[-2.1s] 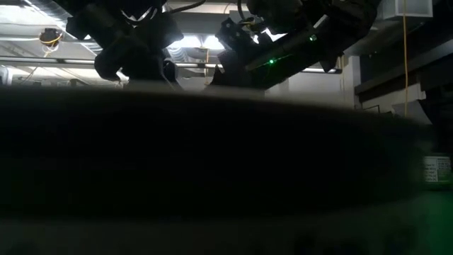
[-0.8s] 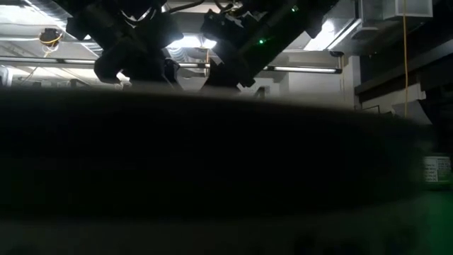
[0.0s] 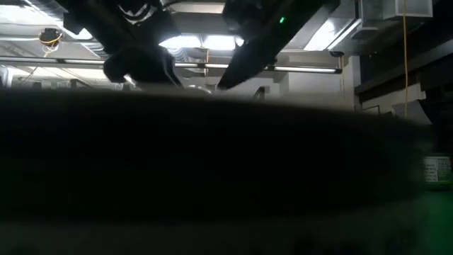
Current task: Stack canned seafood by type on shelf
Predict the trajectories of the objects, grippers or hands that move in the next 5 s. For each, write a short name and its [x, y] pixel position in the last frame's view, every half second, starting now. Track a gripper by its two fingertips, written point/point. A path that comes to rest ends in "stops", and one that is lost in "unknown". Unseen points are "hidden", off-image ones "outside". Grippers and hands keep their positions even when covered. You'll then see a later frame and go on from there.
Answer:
green seafood can: [197, 106] [186, 76] [177, 89] hidden hidden hidden hidden hidden hidden hidden hidden
robot's left gripper: [189, 99]/[186, 102] [180, 66]/[182, 72] [175, 86]/[177, 92] [181, 104]/[181, 112] [182, 107]/[180, 118] [181, 105]/[180, 120] [180, 107]/[178, 121] [179, 105]/[179, 119] [180, 109]/[182, 121] [182, 108]/[183, 118] [184, 104]/[184, 113]
robot's right gripper: [220, 89]/[225, 88] [259, 30]/[259, 39] [275, 52]/[276, 58] [269, 58]/[271, 66] stops

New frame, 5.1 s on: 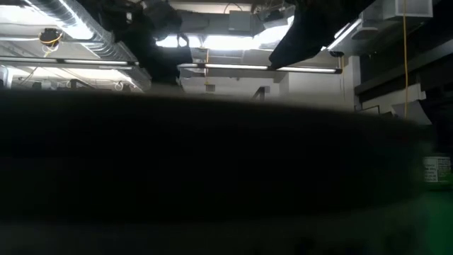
blue pull-tab seafood can: hidden hidden hidden hidden hidden hidden hidden hidden [203, 79] [222, 64] [220, 79]
robot's left gripper: [187, 98]/[187, 107] [191, 84]/[194, 84] [158, 84]/[158, 66] [127, 96]/[123, 75] [120, 114]/[116, 100] [120, 114]/[116, 101] [116, 127]/[112, 115] [120, 126]/[117, 117] [190, 85]/[196, 62] [210, 67]/[216, 49] [213, 78]/[217, 64]

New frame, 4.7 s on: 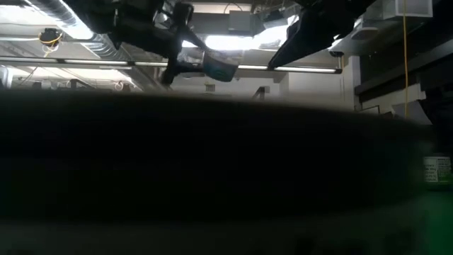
blue pull-tab seafood can: [220, 66] [219, 89] [222, 91] [217, 89] [222, 95] [219, 100] hidden hidden hidden hidden hidden
robot's left gripper: [209, 69]/[215, 53] [211, 90]/[216, 76] [212, 93]/[218, 80] [208, 91]/[214, 78] [216, 99]/[219, 85] [213, 105]/[216, 91] [210, 108]/[213, 91] [213, 108]/[217, 90] [215, 109]/[218, 91] stops
robot's right gripper: [274, 65]/[269, 66] [273, 64]/[269, 66] [273, 64]/[269, 66] [273, 64]/[269, 66] [273, 64]/[269, 66] [274, 65]/[269, 66] [274, 65]/[269, 66] [273, 63]/[269, 65] [249, 41]/[253, 43] [248, 50]/[254, 51] [228, 63]/[239, 62]

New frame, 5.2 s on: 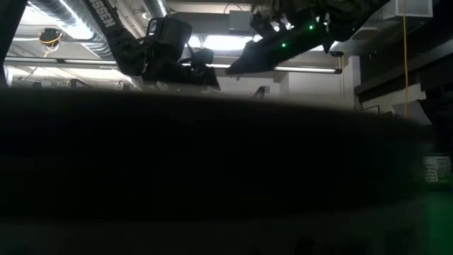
robot's left gripper: [216, 109]/[220, 91] [215, 110]/[220, 93] [215, 112]/[220, 94] [218, 110]/[220, 92] [225, 108]/[224, 92] [228, 101]/[224, 86] [239, 94]/[237, 76] [259, 56]/[257, 29] [269, 43]/[263, 8] [259, 96]/[260, 73] [280, 60]/[268, 64]
robot's right gripper: [226, 70]/[235, 70] [229, 70]/[236, 65] [237, 68]/[240, 65] [239, 67]/[240, 67] [240, 68]/[240, 68] [240, 70]/[240, 70] [241, 74]/[241, 74] [244, 66]/[245, 65] [261, 48]/[260, 48] [279, 40]/[278, 40] [283, 36]/[277, 42]

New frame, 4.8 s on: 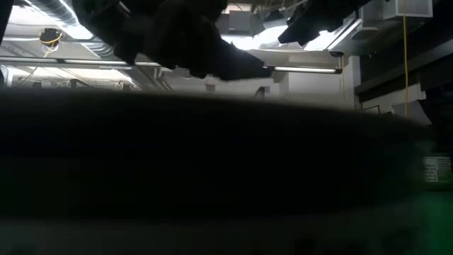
robot's left gripper: [269, 73]/[261, 66] [294, 87]/[278, 107] [286, 136]/[269, 155] [287, 136]/[273, 152] [297, 150]/[282, 167] [283, 165]/[278, 170] [276, 173]/[276, 174] [276, 173]/[276, 174] [281, 149]/[281, 149] [262, 110]/[262, 111] [243, 92]/[243, 92]
robot's right gripper: [283, 37]/[280, 40] [284, 35]/[276, 43] [283, 35]/[276, 43] [283, 35]/[276, 43] [284, 35]/[276, 44] [284, 36]/[276, 44] [285, 38]/[278, 46] [298, 59]/[290, 67] [320, 84]/[291, 89] [335, 87]/[291, 85] [333, 128]/[284, 108]

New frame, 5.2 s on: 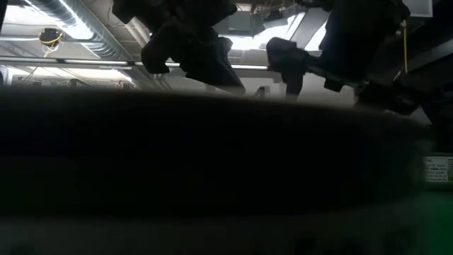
green and red seafood can: hidden hidden hidden [234, 98] [215, 81] [213, 78] [196, 86] hidden hidden hidden hidden
robot's left gripper: [242, 93]/[242, 93] [240, 69]/[240, 69] [236, 36]/[235, 35] [230, 45]/[228, 39] [215, 64]/[212, 66] [214, 65]/[211, 68] [200, 76]/[197, 81] [158, 90]/[154, 97] [140, 92]/[137, 100] [144, 104]/[143, 112] [143, 110]/[142, 118]
robot's right gripper: [333, 143]/[284, 123] [326, 146]/[292, 133] [288, 135]/[274, 125] [245, 107]/[244, 102] [225, 87]/[227, 86] [222, 82]/[225, 81] [223, 82]/[228, 79] [234, 58]/[239, 58] [245, 57]/[248, 57] stops

